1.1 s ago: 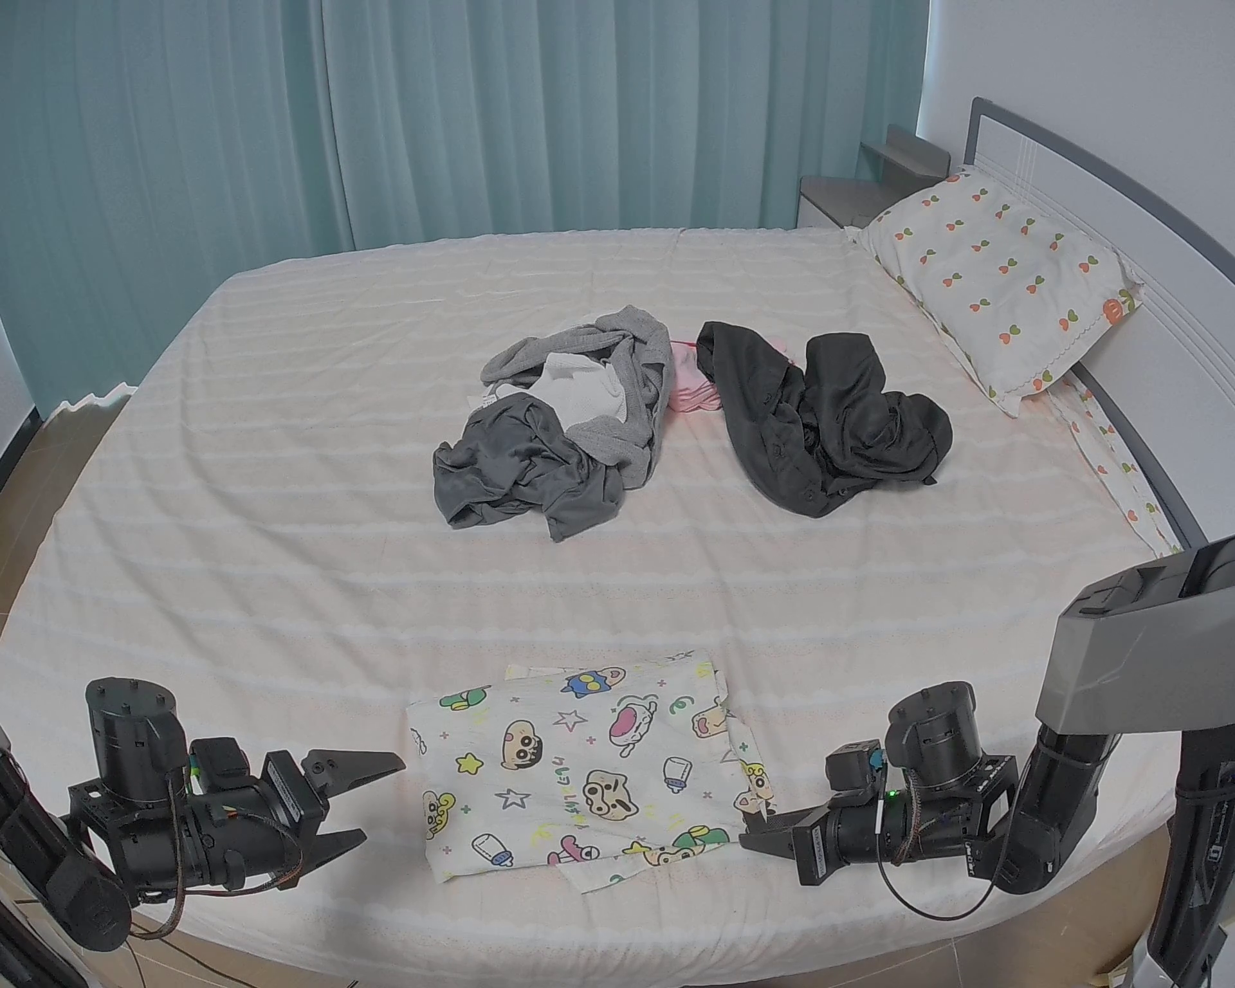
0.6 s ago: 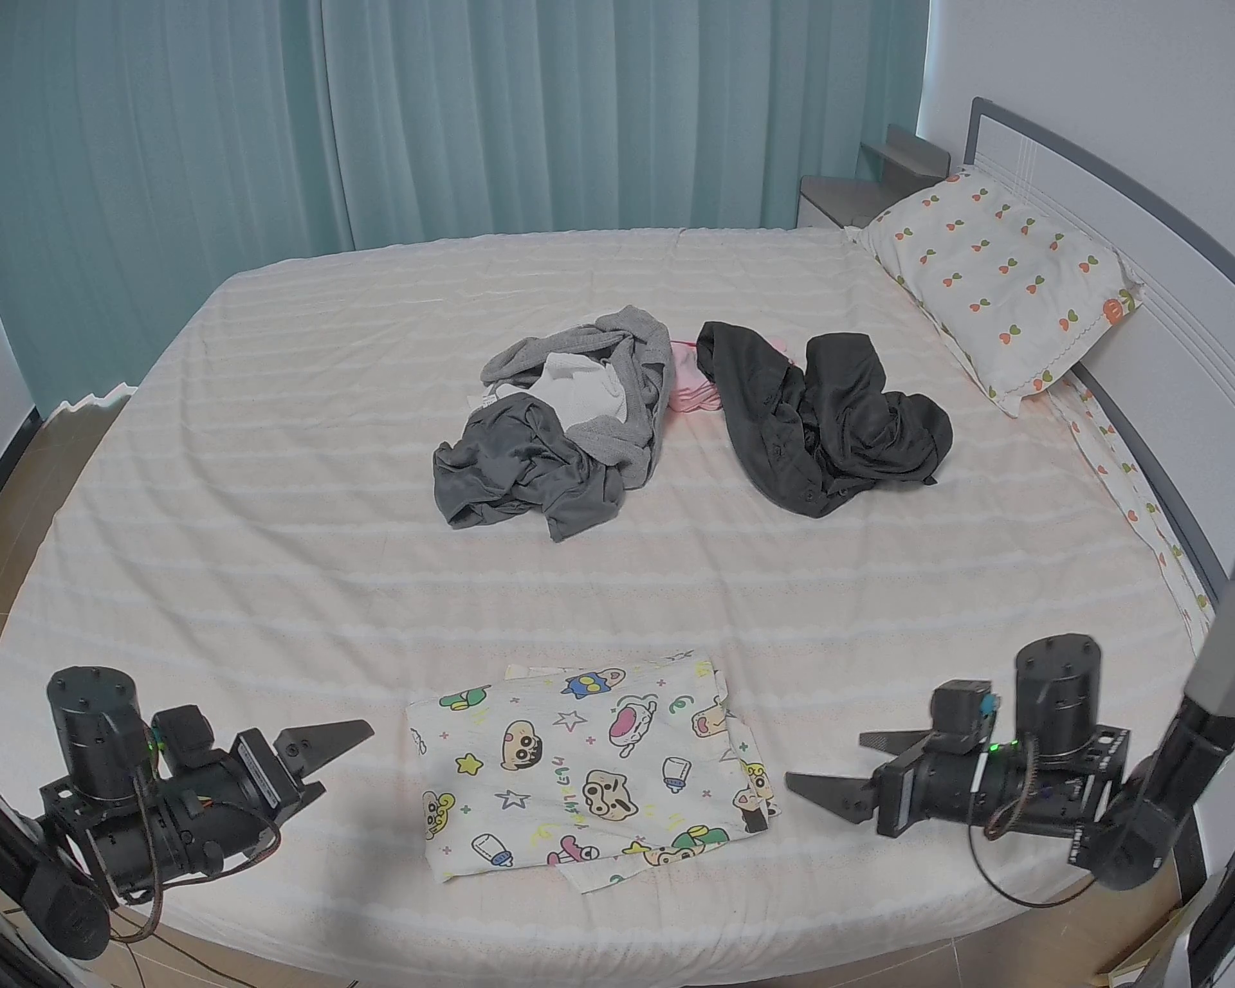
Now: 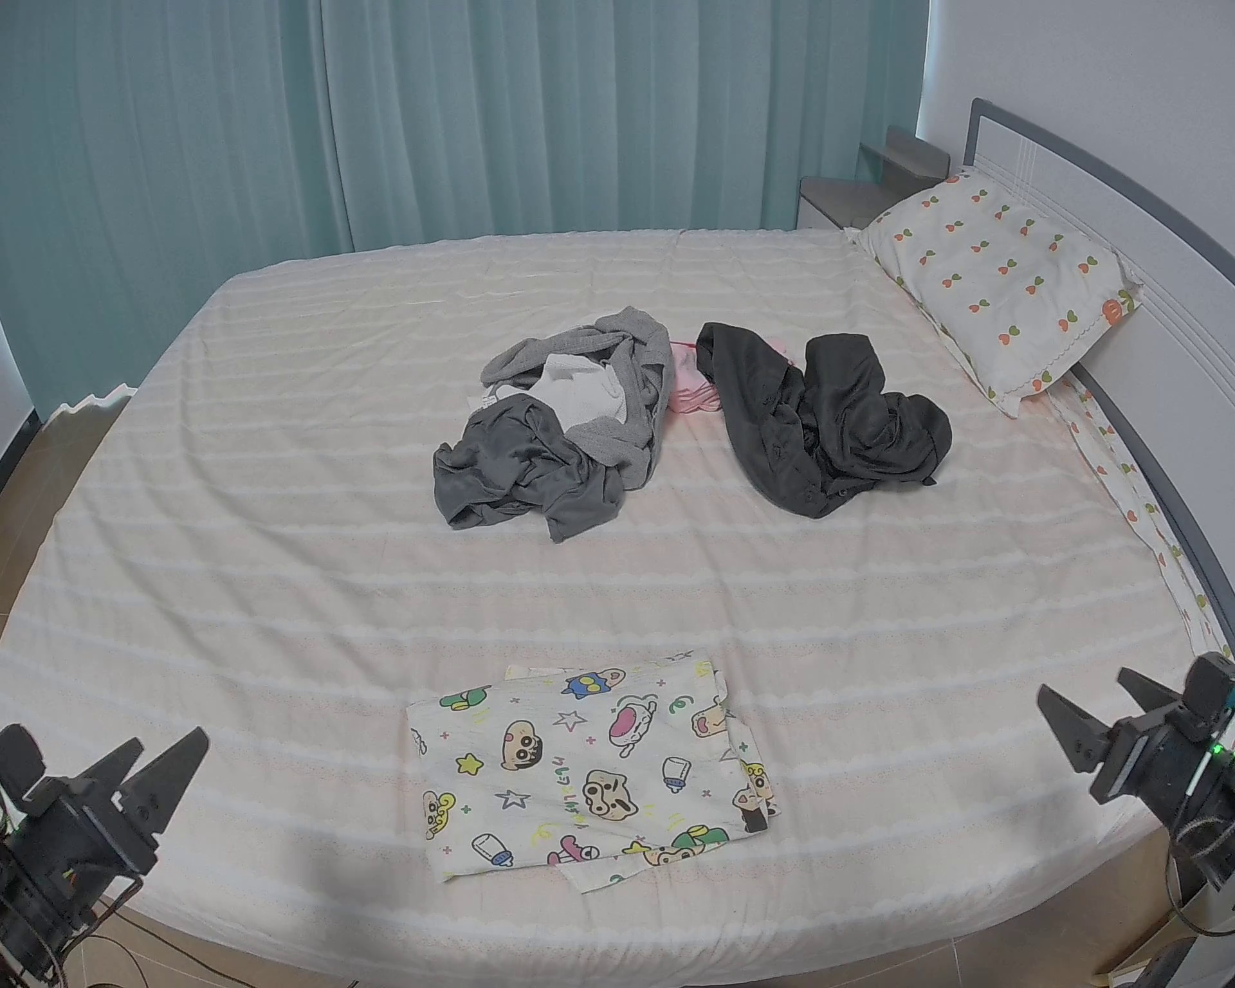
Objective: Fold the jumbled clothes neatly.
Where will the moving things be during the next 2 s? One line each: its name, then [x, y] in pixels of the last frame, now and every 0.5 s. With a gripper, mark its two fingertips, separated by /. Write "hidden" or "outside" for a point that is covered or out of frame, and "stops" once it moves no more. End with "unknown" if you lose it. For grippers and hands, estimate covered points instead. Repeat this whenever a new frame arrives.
robot's left gripper: [140, 744]/[202, 735] [25, 774]/[92, 783] [84, 825]/[167, 877] [66, 828]/[153, 871] [59, 826]/[146, 870]
robot's right gripper: [1043, 691]/[1120, 676] [1177, 751]/outside [1162, 830]/[1221, 782] [1184, 808]/outside [1187, 804]/outside

